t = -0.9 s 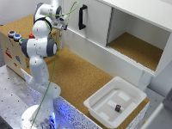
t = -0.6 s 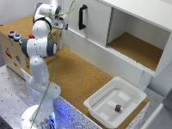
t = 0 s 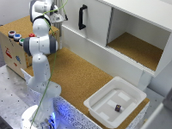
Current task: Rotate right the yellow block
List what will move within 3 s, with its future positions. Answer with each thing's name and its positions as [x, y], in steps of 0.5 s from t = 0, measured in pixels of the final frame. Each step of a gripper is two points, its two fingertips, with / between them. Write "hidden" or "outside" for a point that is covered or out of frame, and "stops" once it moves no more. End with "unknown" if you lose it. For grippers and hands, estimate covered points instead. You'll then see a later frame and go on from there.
gripper: [53, 22]/[44, 24] [45, 23]/[38, 26] [44, 25]/[38, 29] [44, 26]/[38, 30] [42, 27]/[40, 28] [41, 26]/[38, 27] [39, 27]/[36, 27]

